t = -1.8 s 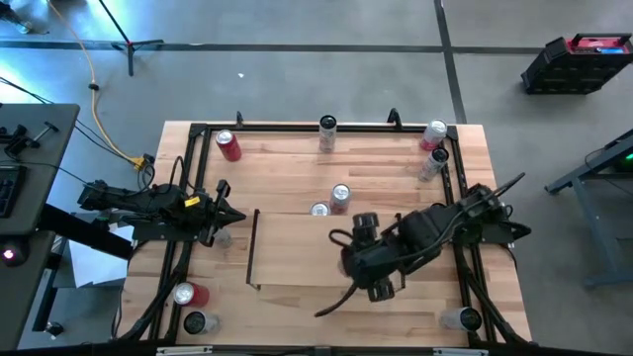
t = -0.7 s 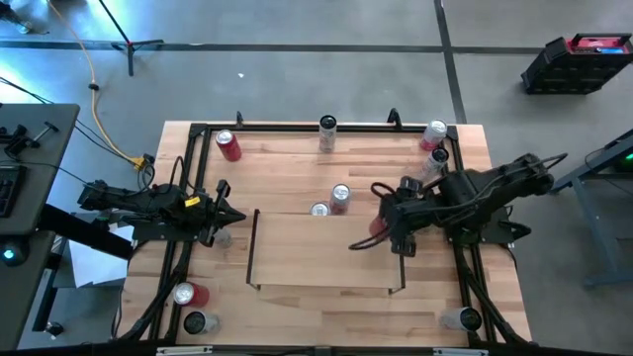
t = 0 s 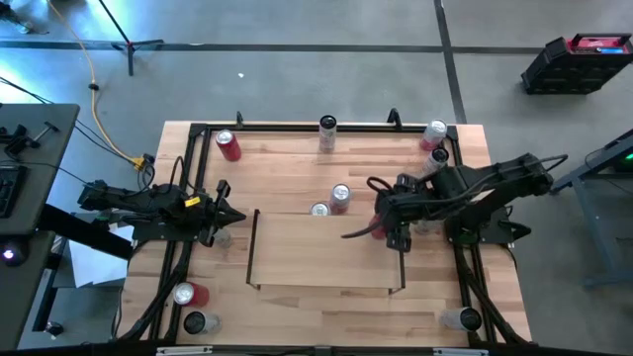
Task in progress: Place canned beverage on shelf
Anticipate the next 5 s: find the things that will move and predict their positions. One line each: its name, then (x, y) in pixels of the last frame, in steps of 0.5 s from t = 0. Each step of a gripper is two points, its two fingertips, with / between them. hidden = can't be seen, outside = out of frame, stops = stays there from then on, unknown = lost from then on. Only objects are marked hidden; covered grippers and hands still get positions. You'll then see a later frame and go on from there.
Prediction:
robot's right gripper: (383, 230)/(387, 207) (380, 231)/(384, 208) (379, 234)/(384, 209) (378, 234)/(383, 209) (375, 230)/(381, 205) (374, 229)/(380, 204) (373, 225)/(379, 200) (366, 199)/(375, 172) (390, 193)/(401, 165) (370, 224)/(372, 190) (340, 196)/(344, 164)

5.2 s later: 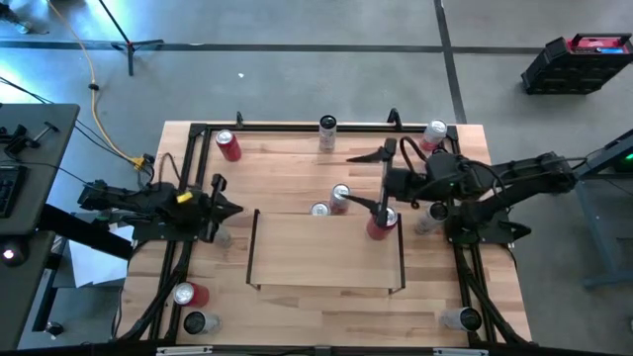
red beverage can: (228, 145) (228, 145) (228, 145) (228, 145) (228, 145) (228, 145) (228, 145) (228, 145) (231, 144) (243, 142) (268, 167)
robot's left gripper: (243, 208)/(243, 209) (233, 158)/(235, 161) (212, 130)/(229, 138) (214, 121)/(236, 125) (212, 125)/(234, 126) (214, 134)/(235, 134) (216, 139)/(236, 138) (216, 138)/(236, 138) (219, 140)/(236, 140) (234, 130)/(249, 134) (265, 148)/(271, 162)
robot's right gripper: (341, 195)/(345, 162) (349, 219)/(348, 188) (364, 252)/(360, 217) (373, 267)/(368, 231) (373, 267)/(368, 232) (373, 267)/(368, 232) (373, 267)/(368, 232) (373, 267)/(368, 232) (373, 267)/(368, 232) (370, 260)/(366, 225) (370, 260)/(366, 225)

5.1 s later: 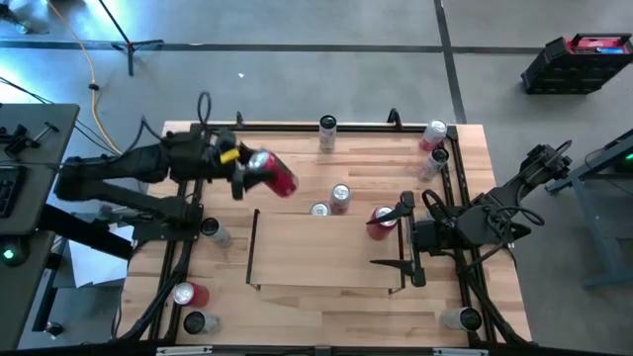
red beverage can: (273, 173) (294, 208) (310, 234) (322, 240) (328, 239) (331, 238) stops
robot's left gripper: (273, 159)/(277, 174) (299, 198)/(301, 222) (316, 225)/(317, 251) (327, 226)/(331, 251) (331, 223)/(337, 246) (334, 221)/(341, 244) (334, 221)/(341, 244) (334, 223)/(341, 249) (332, 220)/(336, 248) (302, 220)/(304, 248) (321, 233)/(321, 257)

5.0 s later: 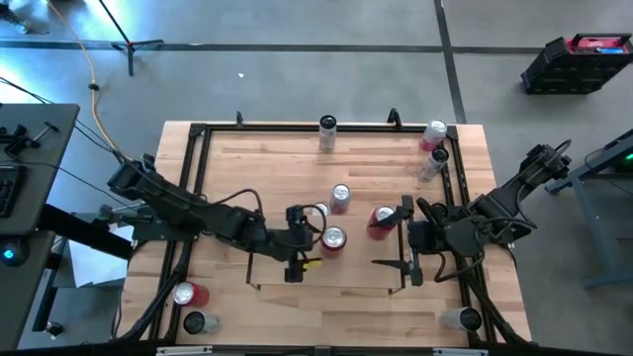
red beverage can: (332, 242) (343, 248) (353, 252) (362, 252) (370, 251) (373, 251) stops
robot's left gripper: (321, 233)/(321, 257) (337, 242)/(336, 265) (347, 242)/(348, 263) (355, 240)/(356, 257) (359, 245)/(360, 262) (358, 253)/(359, 270) (357, 238)/(358, 255) (361, 251)/(359, 268) (350, 252)/(348, 270) (336, 251)/(334, 269) (335, 251)/(333, 269)
robot's right gripper: (371, 261)/(369, 228) (372, 261)/(369, 228) (372, 261)/(369, 228) (377, 255)/(375, 224) (389, 278)/(382, 247) (382, 286)/(376, 255) (378, 285)/(372, 253) (378, 285)/(372, 253) (369, 279)/(366, 248) (379, 267)/(377, 238) (385, 255)/(385, 226)

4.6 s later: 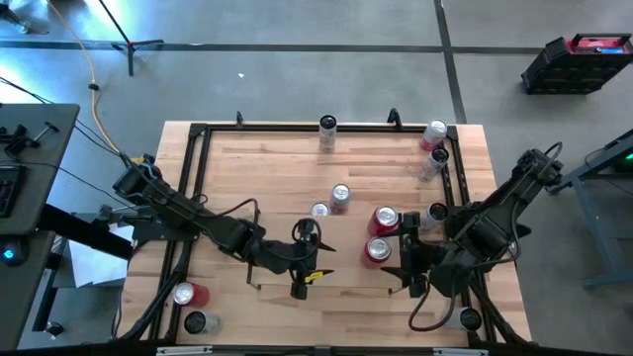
robot's left gripper: (335, 251)/(334, 269) (335, 251)/(333, 269) (333, 250)/(332, 268) (332, 252)/(330, 269) (332, 252)/(330, 269) (332, 252)/(330, 269) (331, 249)/(330, 267) (332, 249)/(331, 268) (332, 249)/(331, 268) (332, 249)/(331, 268) (323, 245)/(322, 263)
robot's right gripper: (380, 266)/(378, 236) (387, 252)/(387, 223) (368, 260)/(367, 229) (368, 256)/(368, 227) (377, 258)/(377, 229) (378, 268)/(375, 238) (395, 281)/(384, 252) (385, 277)/(376, 248) (384, 279)/(377, 250) (397, 284)/(388, 254) (401, 282)/(393, 252)

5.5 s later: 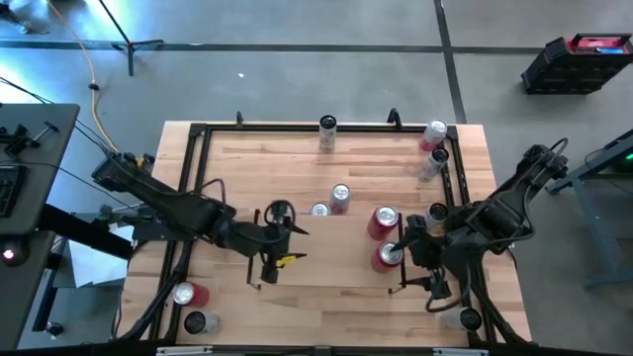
robot's left gripper: (308, 234)/(306, 252) (302, 201)/(301, 219) (302, 178)/(301, 195) (291, 171)/(288, 187) (287, 170)/(285, 186) (286, 171)/(285, 187) (286, 171)/(285, 187) (287, 174)/(285, 190) (287, 195)/(283, 212) (286, 212)/(280, 229) (285, 214)/(280, 232)
robot's right gripper: (399, 282)/(390, 252) (394, 279)/(388, 249) (397, 281)/(390, 251) (388, 271)/(389, 246) (375, 245)/(381, 221) (375, 234)/(383, 211) (374, 234)/(381, 211) (375, 235)/(378, 210) (391, 274)/(383, 244) (391, 280)/(389, 250) (382, 275)/(382, 246)

